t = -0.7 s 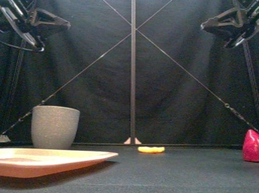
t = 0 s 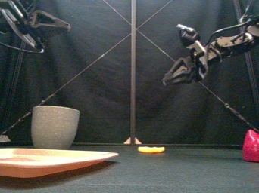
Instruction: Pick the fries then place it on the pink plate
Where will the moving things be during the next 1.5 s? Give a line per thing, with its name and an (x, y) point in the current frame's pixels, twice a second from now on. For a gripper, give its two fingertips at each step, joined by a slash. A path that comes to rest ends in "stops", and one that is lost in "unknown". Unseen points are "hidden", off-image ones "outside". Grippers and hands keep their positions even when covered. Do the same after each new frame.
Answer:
left gripper: (70, 27)/(69, 30) (69, 27)/(69, 31) (68, 32)/(67, 35) (67, 36)/(66, 39)
right gripper: (163, 81)/(165, 85) (147, 111)/(155, 118) (146, 130)/(155, 134) (145, 145)/(155, 147)

